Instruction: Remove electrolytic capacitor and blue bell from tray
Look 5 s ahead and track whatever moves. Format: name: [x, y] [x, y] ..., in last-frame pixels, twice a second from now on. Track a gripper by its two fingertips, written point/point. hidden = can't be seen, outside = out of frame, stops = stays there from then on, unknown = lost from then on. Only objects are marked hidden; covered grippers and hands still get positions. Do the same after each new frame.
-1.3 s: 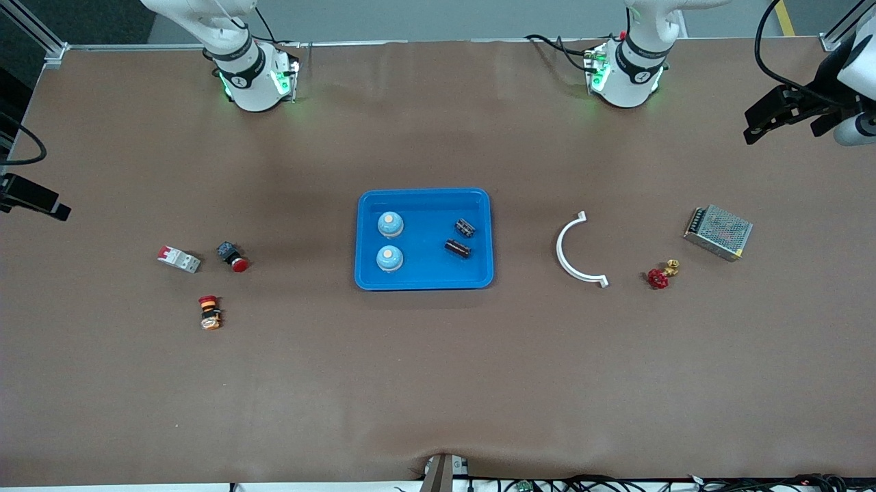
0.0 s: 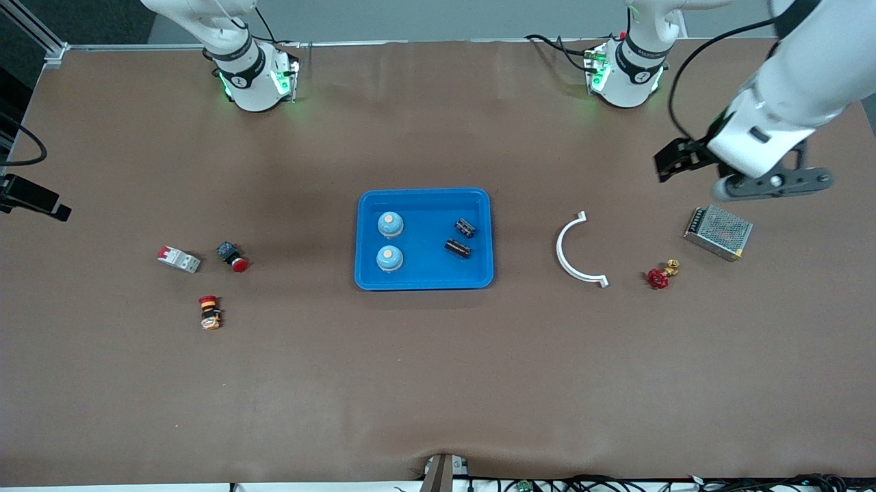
blue bell: [390, 258] [390, 258] [390, 258] [390, 258] [390, 258] [390, 258] [390, 258] [390, 258] [390, 258] [376, 260] [356, 262]
robot's left gripper: [662, 178]/[716, 173] [583, 203]/[631, 192] [508, 226]/[549, 211] [465, 234]/[492, 215] [458, 234]/[476, 217] [461, 231]/[473, 219] [467, 234]/[476, 226] [506, 241]/[517, 233] [569, 243]/[580, 235] [607, 234]/[619, 227] [609, 232]/[620, 226]
robot's right gripper: [15, 208]/[67, 216] [62, 220]/[105, 233] [130, 235]/[165, 252] [246, 225]/[274, 249] [312, 229]/[335, 254] [351, 228]/[373, 253] [365, 239]/[385, 265] [370, 240]/[390, 266] [377, 241]/[398, 266] [382, 244]/[398, 264] [383, 247]/[397, 264]

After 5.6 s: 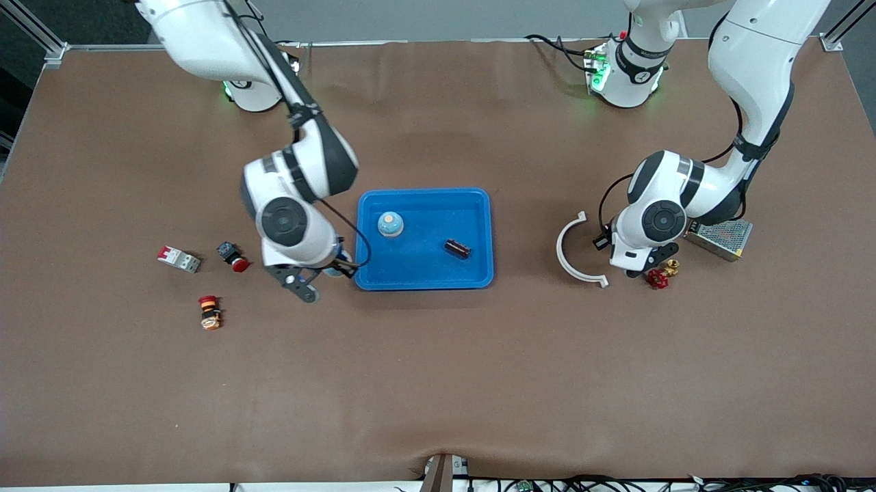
blue bell: [331, 265] [249, 272] [175, 290] [156, 301] [158, 300] [162, 300] stops
dark brown electrolytic capacitor: [457, 249] [457, 249] [457, 249] [457, 249] [457, 249] [457, 249] [457, 249] hidden hidden hidden [608, 311]
robot's left gripper: [605, 236]/[616, 230] [603, 252]/[629, 235] [570, 260]/[603, 238] [498, 257]/[528, 232] [461, 257]/[485, 229] [449, 258]/[464, 234] [453, 257]/[463, 241] [465, 260]/[471, 251] [546, 284]/[553, 275] [594, 303]/[601, 294] [605, 317]/[611, 308]
robot's right gripper: [328, 252]/[348, 267] [238, 265]/[263, 274] [162, 286]/[190, 285] [137, 299]/[164, 296] [147, 299]/[172, 296] [146, 296]/[170, 294] [151, 299]/[175, 296] [152, 301]/[175, 298] [140, 298]/[175, 294] [181, 280]/[215, 292] [290, 262]/[319, 277]

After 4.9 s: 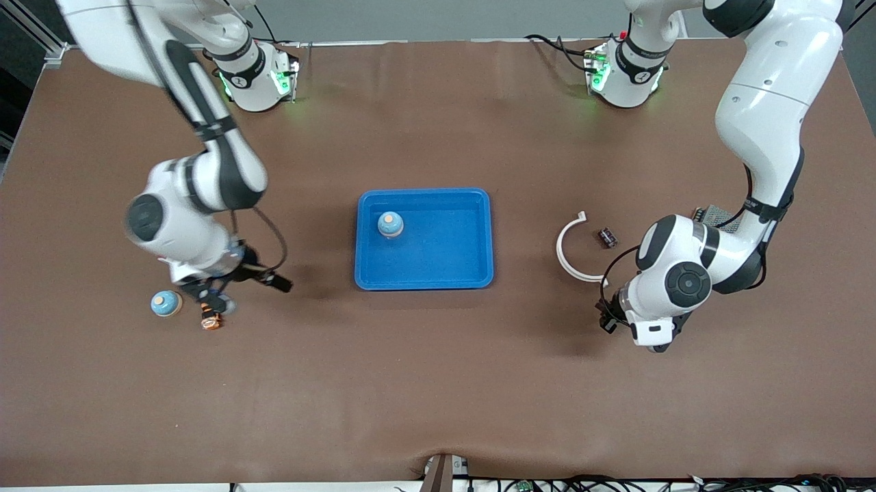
blue bell: [390, 224] [390, 224] [390, 224] [390, 224] [390, 224] [390, 224] [390, 224] [373, 225] [326, 228] [268, 235] [216, 238]
robot's left gripper: [606, 316]/[612, 307] [604, 318]/[611, 308] [606, 332]/[627, 303] [644, 331]/[674, 304] [697, 303]/[741, 282] [697, 257]/[746, 239] [693, 225]/[746, 211] [722, 187]/[780, 179] [719, 165]/[776, 158] [741, 151]/[798, 144] [738, 155]/[795, 149]
robot's right gripper: [260, 272]/[289, 287] [332, 237]/[362, 250] [354, 217]/[385, 231] [366, 216]/[395, 231] [374, 216]/[402, 232] [375, 215]/[403, 230] [382, 217]/[401, 228] [374, 210]/[394, 222] [304, 229]/[329, 234] [237, 242]/[263, 240] [202, 237]/[225, 233]

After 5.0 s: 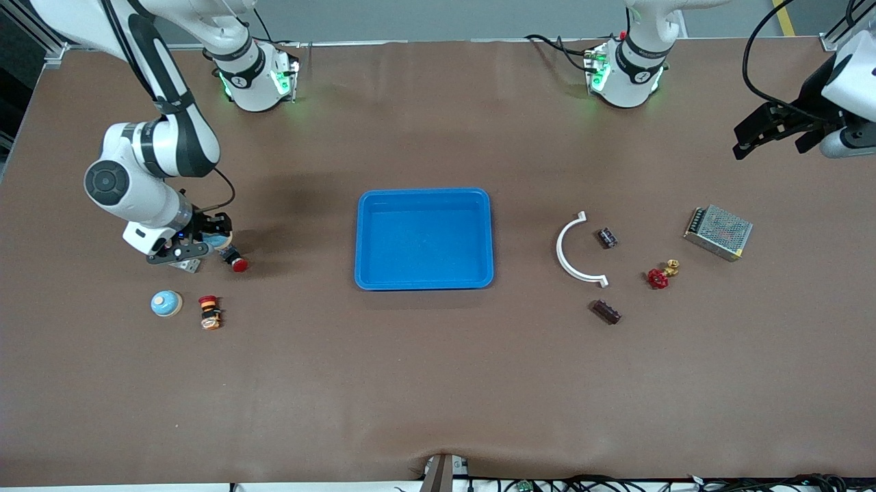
blue bell: [216, 238] [202, 233] [191, 229] [195, 229] stops
robot's right gripper: [202, 237]/[225, 233] [175, 233]/[198, 226] [175, 231]/[198, 225] [180, 230]/[202, 224] [183, 235]/[205, 228] [185, 236]/[207, 230] [176, 235]/[207, 227] [162, 222]/[196, 214] [113, 213]/[152, 209] [74, 201]/[119, 203] [73, 197]/[120, 205]

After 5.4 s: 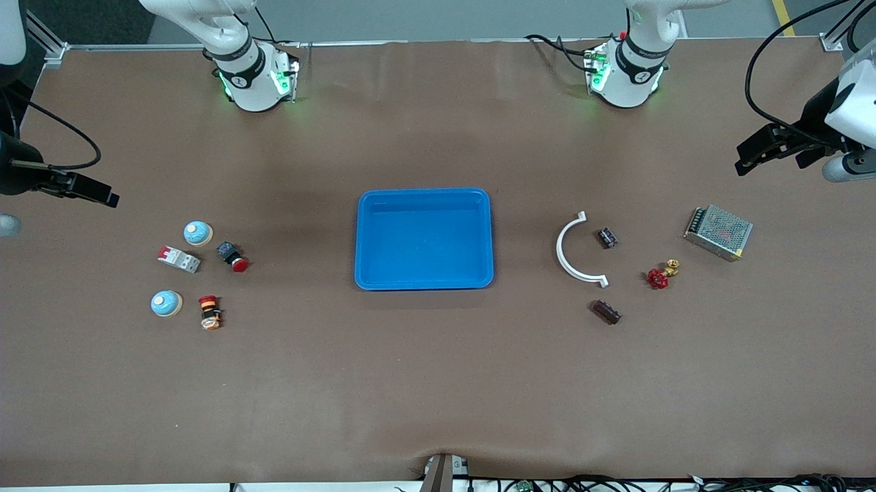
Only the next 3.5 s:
robot's right gripper: [67, 192]/[115, 201] [22, 175]/[75, 184] outside/[54, 170] outside/[56, 173] outside/[56, 174] [5, 158]/[61, 167] [34, 174]/[85, 184] [47, 181]/[97, 190]

